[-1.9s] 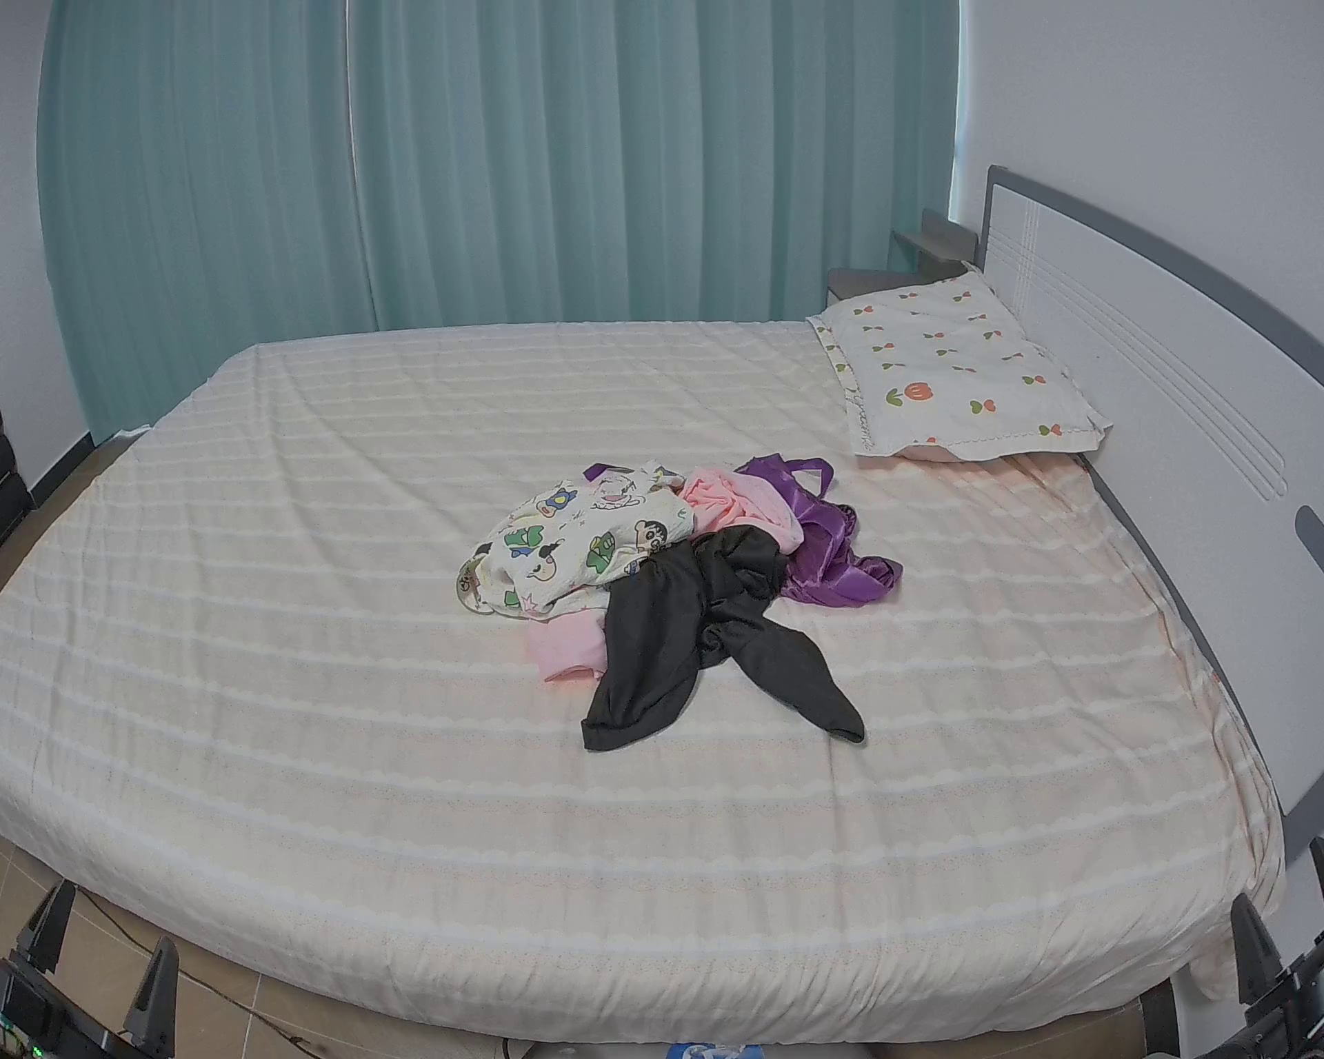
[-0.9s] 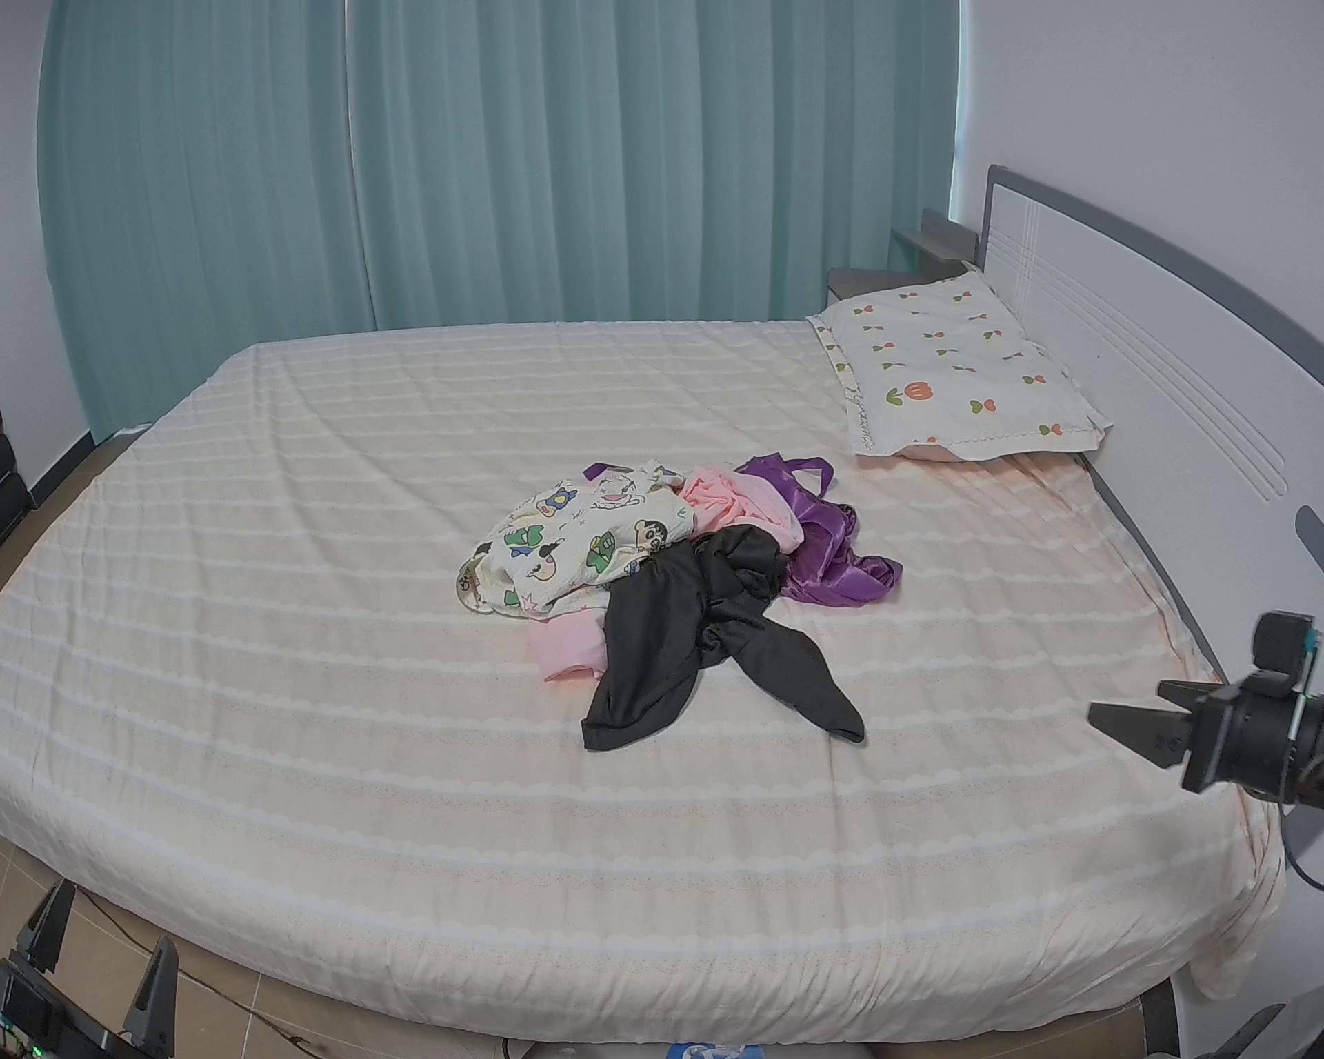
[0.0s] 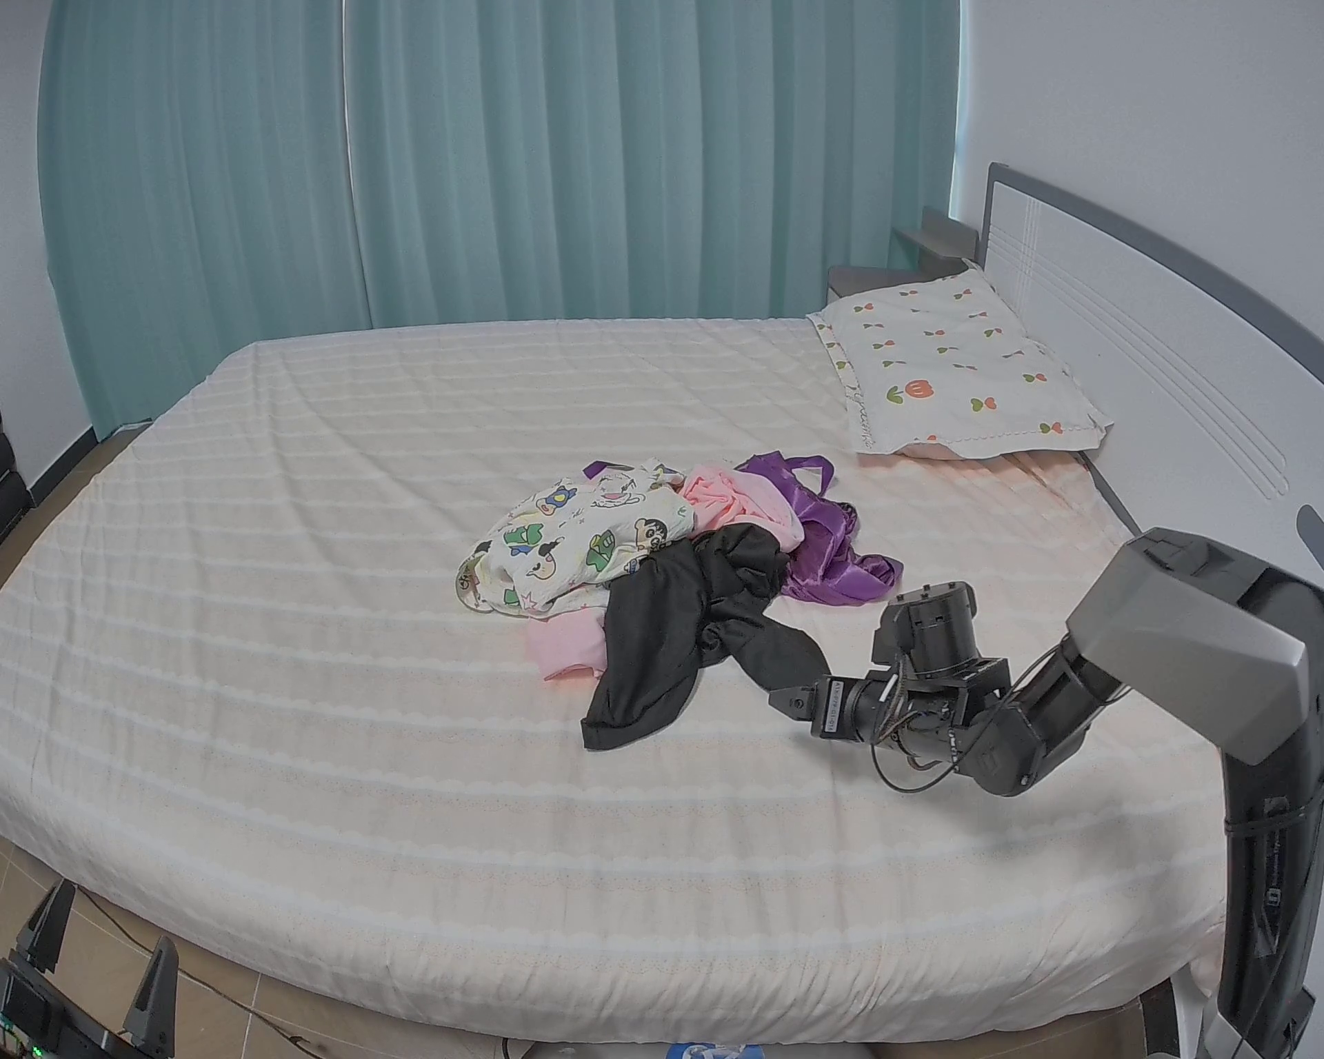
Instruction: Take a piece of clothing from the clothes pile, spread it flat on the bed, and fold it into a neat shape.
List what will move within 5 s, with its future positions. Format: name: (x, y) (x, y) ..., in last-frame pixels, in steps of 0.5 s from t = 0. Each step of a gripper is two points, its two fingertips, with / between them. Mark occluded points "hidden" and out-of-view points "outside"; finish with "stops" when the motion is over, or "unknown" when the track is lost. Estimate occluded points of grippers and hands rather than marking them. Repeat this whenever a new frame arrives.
black T-shirt: (703, 625) (703, 625) (707, 626) (721, 642) (727, 649) (728, 651) (728, 651) (728, 651) (728, 651) (722, 655) (707, 664)
robot's left gripper: (70, 884)/(166, 940) (70, 884)/(166, 940) (70, 884)/(166, 940) (61, 875)/(161, 935) (48, 757)/(136, 816) (246, 714)/(345, 728) (433, 725)/(535, 713) (552, 716)/(643, 696) (567, 715)/(653, 694) (608, 706)/(613, 704) (564, 555)/(570, 551)
robot's right gripper: (774, 691)/(857, 699) (782, 693)/(845, 702) (832, 708)/(837, 710) (879, 737)/(883, 740) (879, 764)/(883, 767) (876, 776)/(879, 780) (875, 778)/(878, 782) (873, 779)/(876, 782) (873, 781)/(876, 784) (873, 773)/(876, 776) (900, 654)/(903, 658)

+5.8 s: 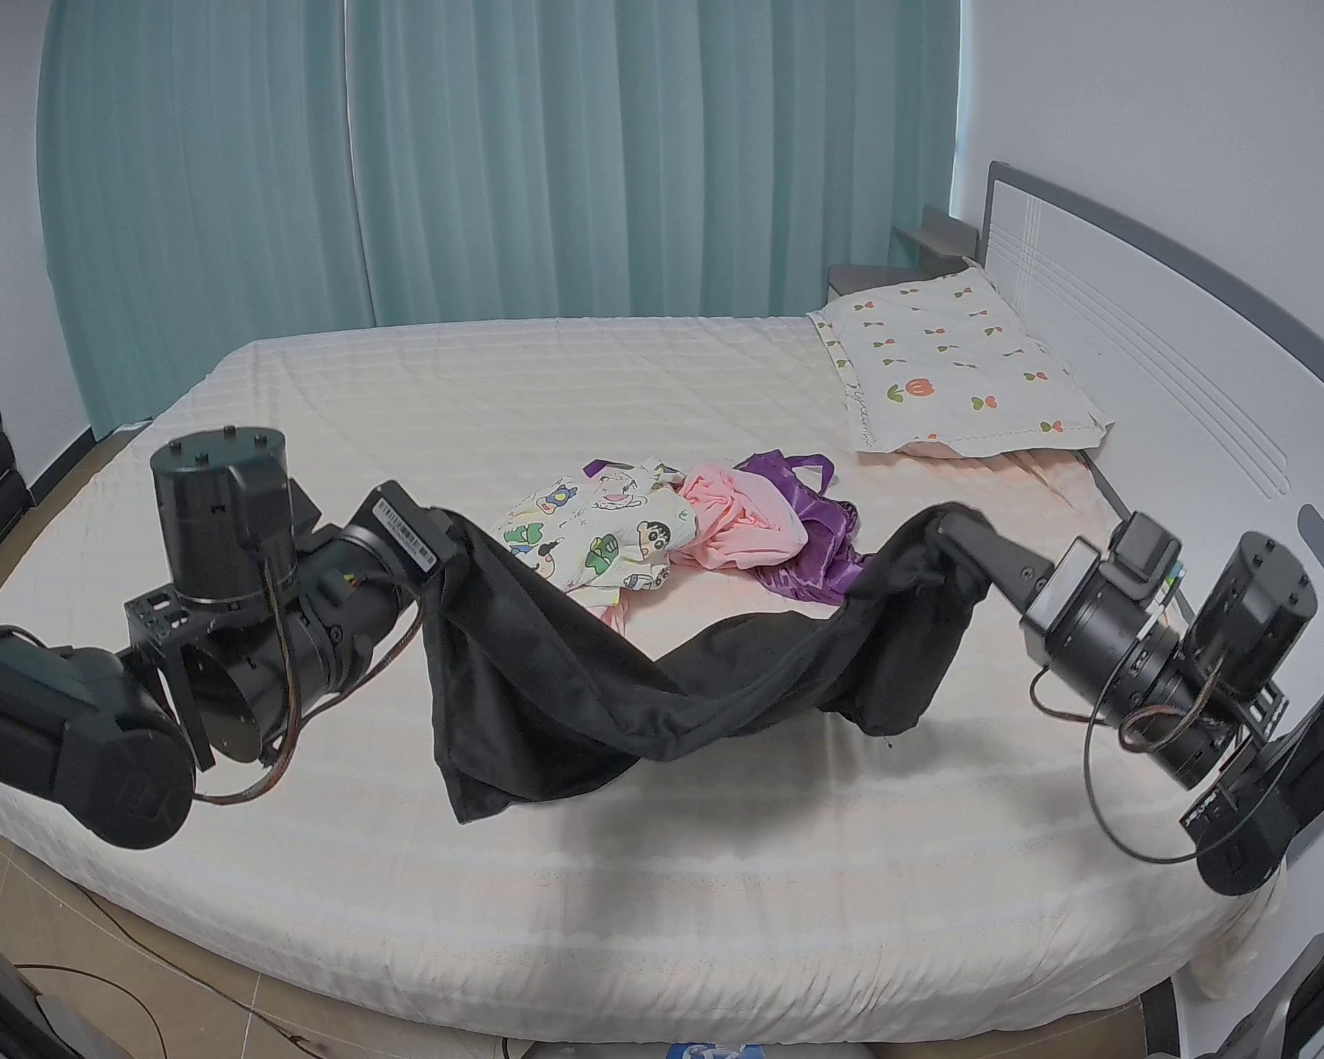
black T-shirt: (683, 678) (678, 708) (686, 704) (691, 695) (691, 690) (692, 688) (699, 698) (710, 706) (717, 710) (725, 719) (726, 720)
robot's left gripper: (439, 546)/(445, 540) (474, 627)/(479, 621) (476, 646)/(481, 640) (467, 650)/(472, 644) (457, 636)/(462, 630) (449, 622)/(454, 615) (431, 606)/(435, 599) stops
robot's right gripper: (941, 539)/(942, 543) (914, 615)/(916, 618) (913, 621)/(915, 624) (917, 614)/(920, 617) (909, 617)/(912, 620) (895, 616)/(898, 619) (895, 607)/(898, 610) (896, 601)/(899, 604) (897, 598)/(900, 602) (918, 587)/(921, 590) (974, 611)/(975, 614)

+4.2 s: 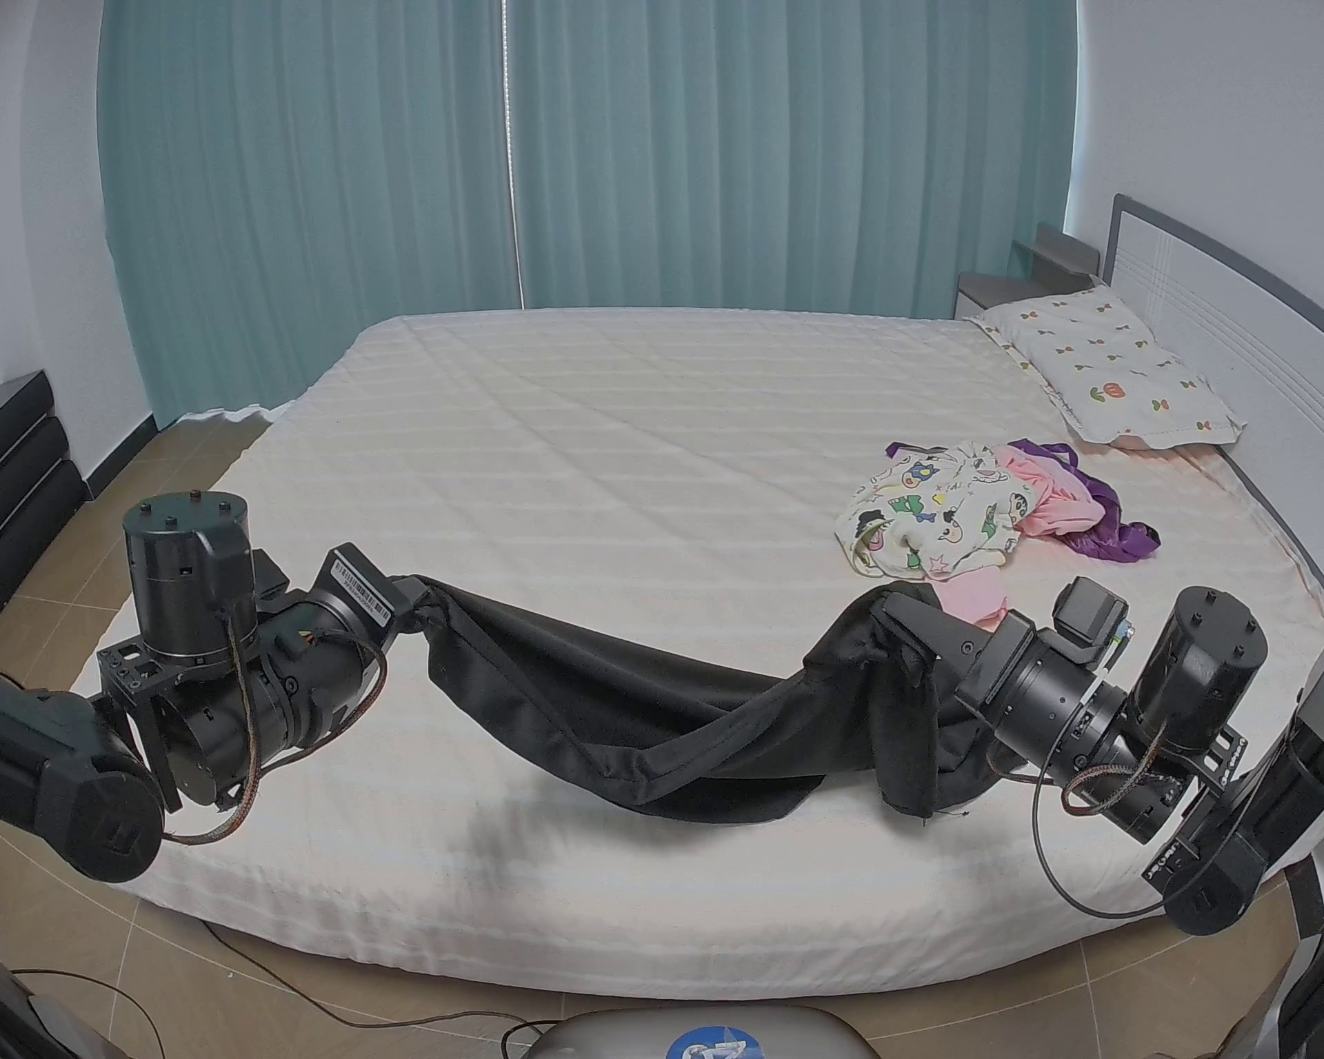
black T-shirt: (720, 712) (728, 724) (724, 718) (762, 623) (733, 630) (717, 703) (712, 759) (714, 798) stops
robot's left gripper: (417, 596)/(421, 589) (429, 607)/(433, 600) (408, 570)/(411, 562) (368, 444)/(372, 434) (437, 458)/(441, 450) (476, 494)/(480, 488) (489, 535)/(493, 529) (448, 614)/(499, 539) (416, 669)/(468, 594) (413, 737)/(455, 645) (407, 740)/(446, 647)
robot's right gripper: (901, 595)/(904, 598) (932, 597)/(934, 600) (1013, 597)/(1013, 599) (1105, 133)/(1104, 142) (950, 227)/(954, 232) (912, 369)/(915, 373) (889, 439)/(893, 443) (847, 492)/(906, 539) (873, 567)/(936, 609) (796, 654)/(876, 676) (834, 685)/(843, 687)

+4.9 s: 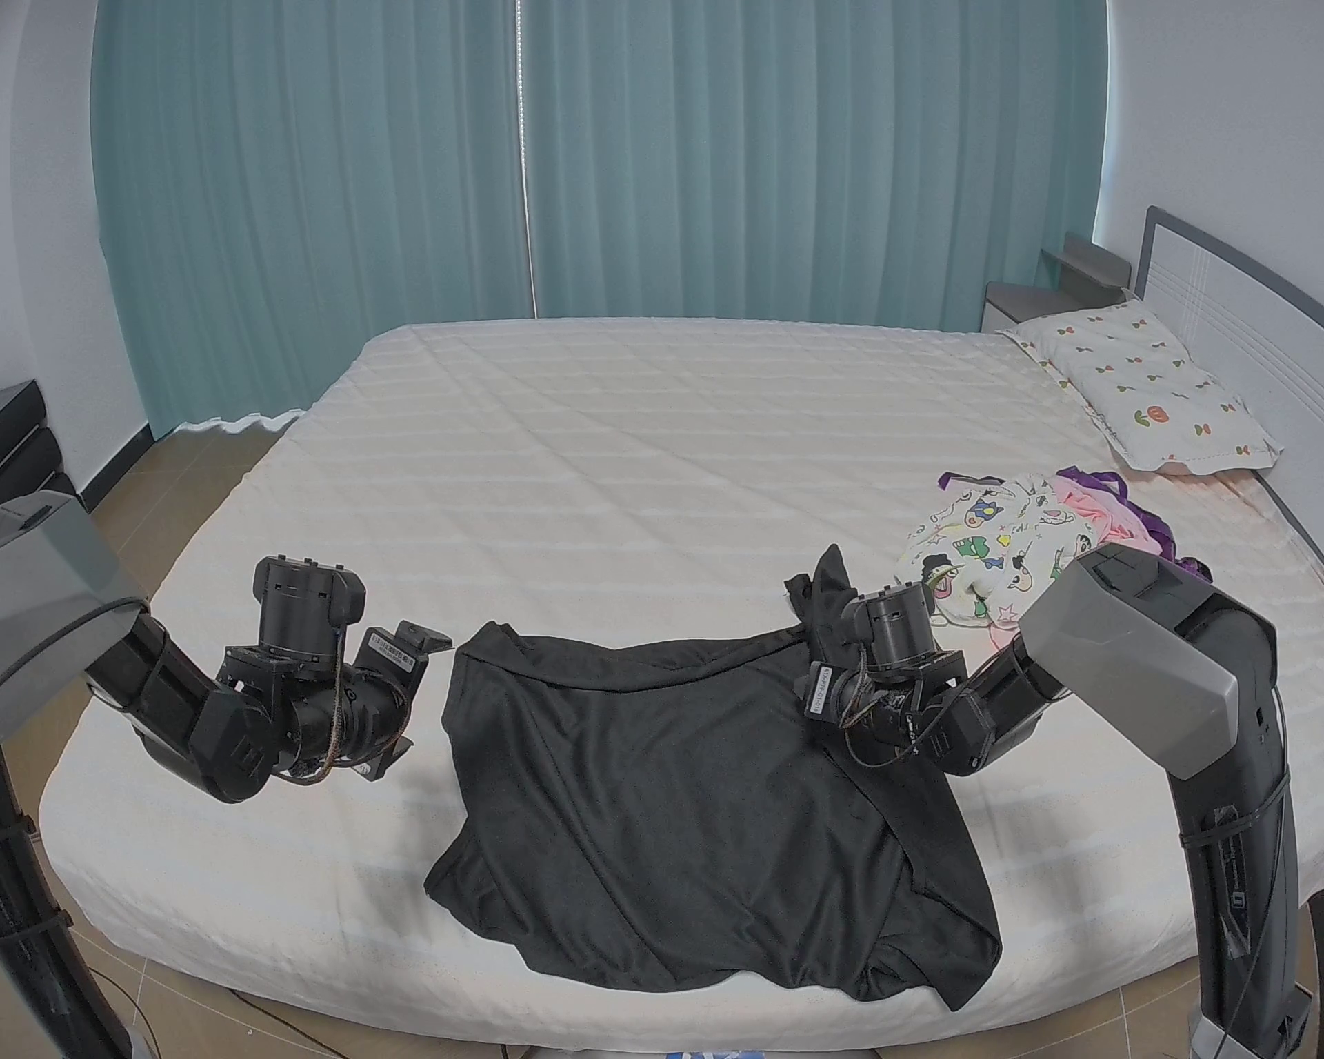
black T-shirt: (714, 800) (721, 796) (736, 792) (747, 790) (749, 790) (749, 790) (748, 754) (746, 726) stops
robot's left gripper: (408, 739)/(448, 645) (407, 744)/(446, 651) (410, 755)/(450, 664) (413, 765)/(453, 674) (420, 781)/(461, 691) (422, 792)/(464, 698) (433, 817)/(480, 725) (432, 823)/(484, 740) (439, 821)/(494, 746) (455, 825)/(459, 821) (409, 883)/(413, 880)
robot's right gripper: (816, 681)/(849, 688) (917, 643)/(921, 644) (999, 632)/(1002, 634) (1003, 627)/(1027, 642) (1007, 661)/(1062, 695) (1021, 718)/(1074, 756) (1039, 758)/(1090, 802) (1035, 771)/(1083, 823) (1028, 765)/(1074, 820) (1025, 773)/(1072, 827) (999, 806)/(1051, 856)

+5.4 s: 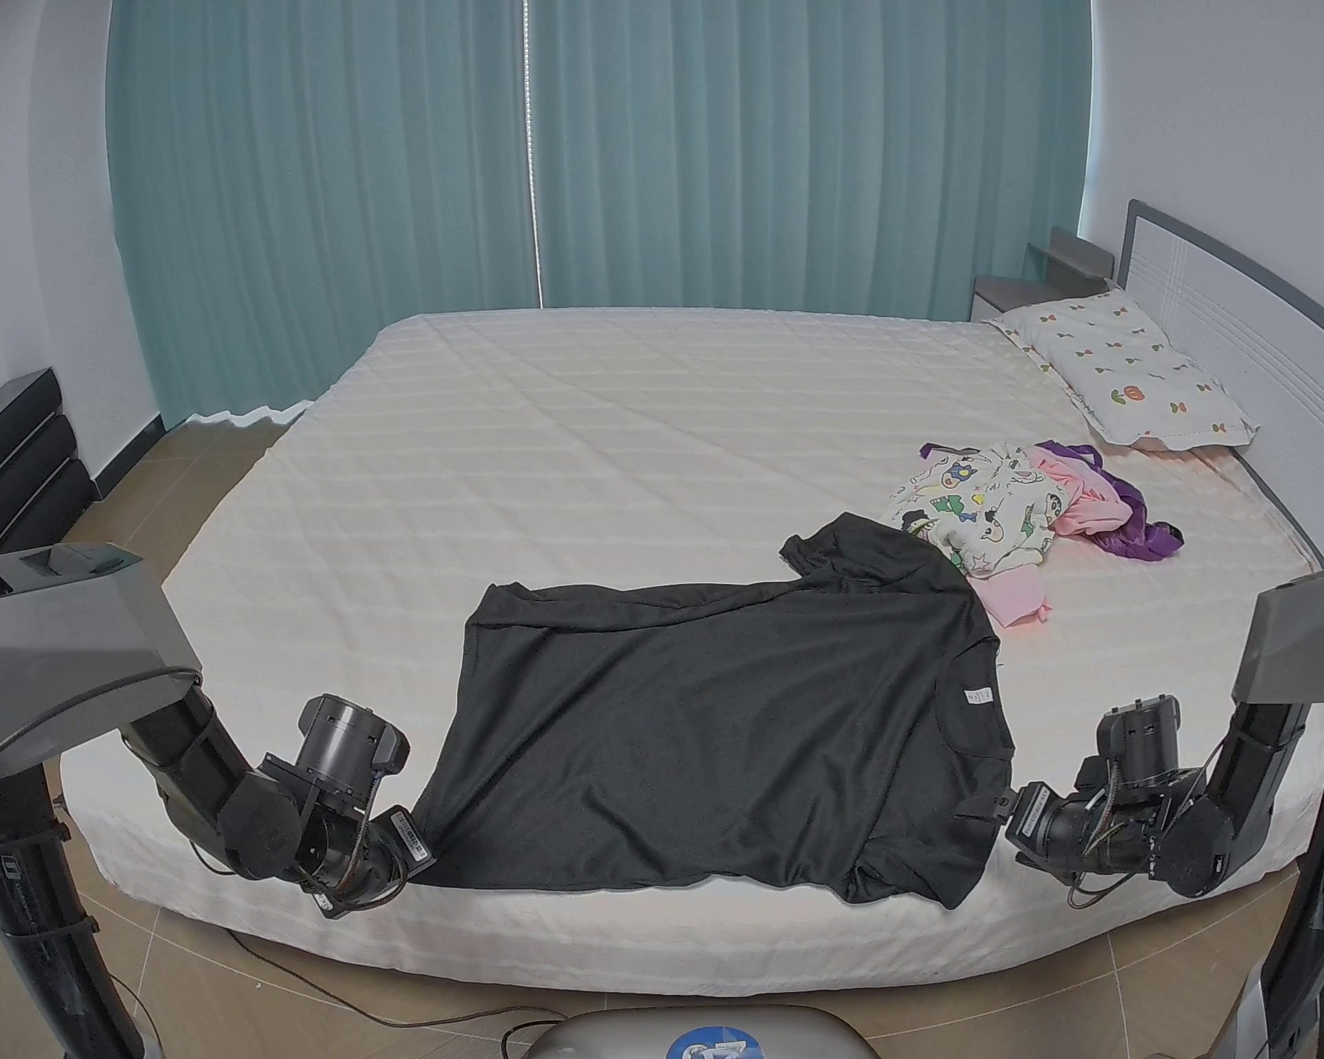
black T-shirt: (734, 726) (734, 726) (734, 720) (734, 703) (730, 693) (730, 693) (730, 693) (730, 695) (743, 724) (741, 759) (739, 758)
robot's left gripper: (403, 873)/(408, 871) (407, 869)/(411, 866) (401, 837)/(405, 834) (398, 812)/(401, 808) (397, 810)/(400, 806) (396, 811)/(400, 807) (396, 811)/(400, 807) (395, 815)/(399, 811) (392, 863)/(396, 860) (393, 932)/(398, 931) (360, 923)/(450, 893)
robot's right gripper: (957, 805)/(1015, 850) (942, 804)/(988, 845) (996, 752)/(999, 756) (988, 658)/(991, 661) (943, 635)/(979, 679) (966, 674)/(1012, 719) (909, 751)/(965, 783) (952, 790)/(956, 792) (1039, 840)/(1043, 841) (1061, 887)/(1065, 887) (1030, 852)/(1092, 866)

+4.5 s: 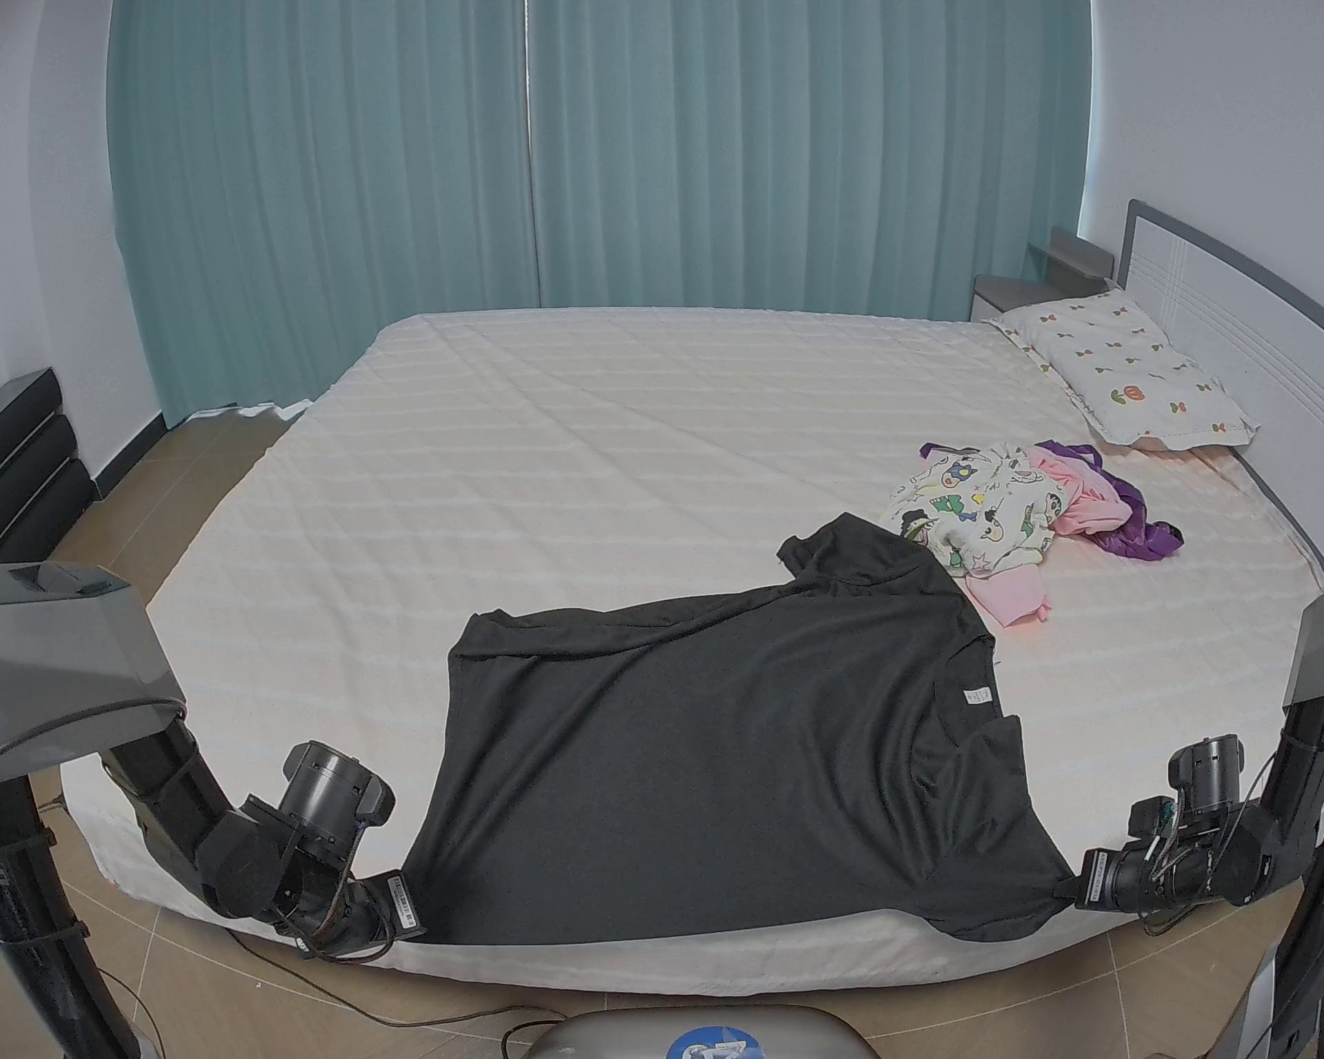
black T-shirt: (741, 759) (739, 758) (737, 757) (737, 757) (739, 757) (740, 757) (744, 776) (748, 800) (753, 816) (763, 820) (774, 825)
robot's left gripper: (393, 932)/(398, 931) (360, 923)/(450, 893) (366, 850)/(438, 792) (363, 850)/(433, 792) (363, 852)/(434, 794) (364, 843)/(435, 784) (366, 837)/(435, 776) (367, 836)/(436, 775) (368, 835)/(437, 775) (368, 833)/(436, 771) (377, 816)/(440, 747)
robot's right gripper: (1061, 887)/(1065, 887) (1030, 852)/(1092, 866) (1010, 766)/(1062, 799) (1013, 787)/(1016, 789) (1054, 785)/(1058, 788) (1032, 728)/(1079, 772) (1036, 701)/(1079, 755) (1039, 703)/(1083, 756) (1036, 708)/(1080, 761) stops

